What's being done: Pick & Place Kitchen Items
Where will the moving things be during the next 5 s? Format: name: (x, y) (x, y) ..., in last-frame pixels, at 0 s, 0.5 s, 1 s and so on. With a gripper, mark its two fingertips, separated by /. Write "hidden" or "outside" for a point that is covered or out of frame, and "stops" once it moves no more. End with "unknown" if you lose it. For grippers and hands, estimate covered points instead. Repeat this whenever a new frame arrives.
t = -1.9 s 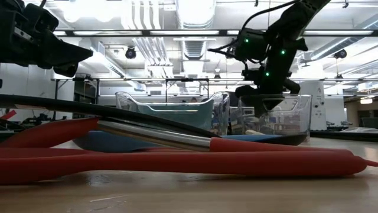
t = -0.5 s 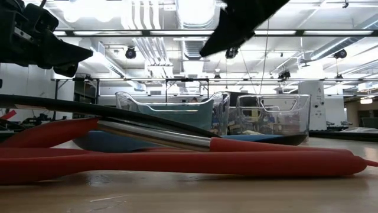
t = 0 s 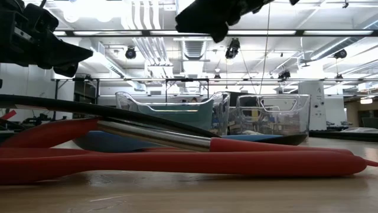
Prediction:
black serving spoon: (142, 118) (142, 118) (142, 118) (142, 118) (143, 119) (150, 121) (159, 96) (167, 75) (176, 56) (174, 50) (166, 49)
blue silicone spoon: (176, 141) (176, 141) (176, 141) (176, 141) (176, 141) (178, 141) (172, 132) (176, 136) (183, 143) (186, 146) (186, 146)
robot's right gripper: (176, 22)/(176, 29) (125, 42)/(130, 53) (134, 80)/(139, 93) (149, 100)/(152, 109) (152, 124)/(155, 129) (157, 130)/(158, 132) (154, 95)/(156, 99) (154, 46)/(155, 54) (176, 35)/(176, 41) (170, 53)/(171, 54) (161, 45)/(163, 46)

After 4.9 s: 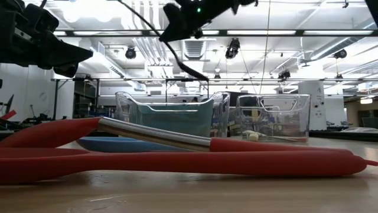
black serving spoon: (165, 43) (169, 73) (167, 93) hidden hidden hidden hidden hidden hidden hidden hidden
red spoon with steel shaft: (177, 140) (177, 140) (177, 140) (177, 140) (177, 140) (177, 140) (177, 140) (177, 140) (177, 140) (177, 140) (183, 124)
robot's right gripper: (160, 41)/(163, 42) (166, 73)/(168, 73) (166, 94)/(169, 95) (168, 108)/(171, 108) (169, 102)/(171, 102) (153, 65)/(156, 67) (121, 33)/(129, 44) (121, 44)/(133, 60) (112, 102)/(132, 112) (118, 152)/(134, 151) (142, 135)/(146, 135)

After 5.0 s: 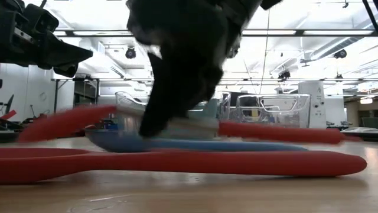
red spoon with steel shaft: (183, 124) (172, 37) (174, 36) (176, 40) (176, 55) (173, 74) (171, 86) (169, 99) (167, 109) stops
robot's right gripper: (142, 135)/(146, 135) (143, 40)/(146, 43) (154, 28)/(157, 29) (155, 39)/(158, 39) (158, 45)/(161, 45) (163, 72)/(165, 72) (161, 84)/(164, 84) (162, 98)/(164, 98) (163, 99)/(167, 100) (157, 84)/(160, 84) (126, 56)/(132, 59)

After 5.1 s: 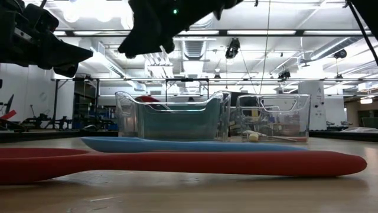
blue silicone spoon: (188, 146) (188, 146) (188, 146) (188, 146) (189, 146) (185, 137) (163, 94) (158, 38) (170, 62) (175, 80) (173, 95)
robot's right gripper: (120, 51)/(127, 54) (110, 51)/(118, 58) (139, 99)/(145, 103) (160, 128)/(164, 129) (170, 152)/(175, 151) (172, 152)/(174, 152) (146, 94)/(147, 95) (148, 40)/(150, 40) (159, 58)/(160, 58) (176, 86)/(177, 86) (179, 99)/(180, 99)

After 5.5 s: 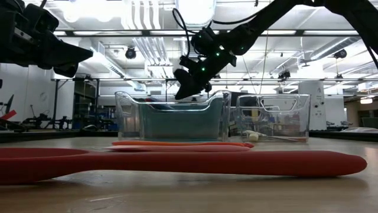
red silicone spoon: (168, 163) (168, 163) (168, 163) (168, 163) (168, 163) (168, 161) (167, 141) (179, 85) (181, 59) (183, 82) (182, 99)
robot's right gripper: (176, 99)/(177, 99) (162, 83)/(164, 84) (123, 50)/(129, 56) (102, 54)/(118, 69) (109, 130)/(126, 133) (127, 179)/(138, 175) (135, 142)/(136, 142) (160, 92)/(161, 92) (168, 64)/(169, 63) (172, 84)/(174, 84) (176, 103)/(178, 103)

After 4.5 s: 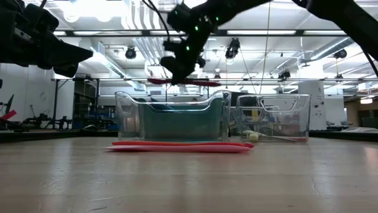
red silicone spoon: (183, 82) (182, 99) (180, 108) stops
robot's left gripper: (90, 60)/(89, 60) (90, 60)/(89, 60) (90, 60)/(89, 60) (90, 60)/(89, 60) (90, 60)/(89, 60) (90, 60)/(89, 60) (90, 60)/(89, 60) (90, 26)/(90, 25) (100, 15)/(99, 14) (133, 48)/(127, 39) (144, 103)/(134, 108)
robot's right gripper: (172, 84)/(174, 84) (176, 103)/(178, 103) (175, 104)/(180, 103) (176, 73)/(178, 74) (182, 14)/(182, 14) (225, 4)/(225, 4) (266, 21)/(266, 21) (271, 40)/(271, 40) stops

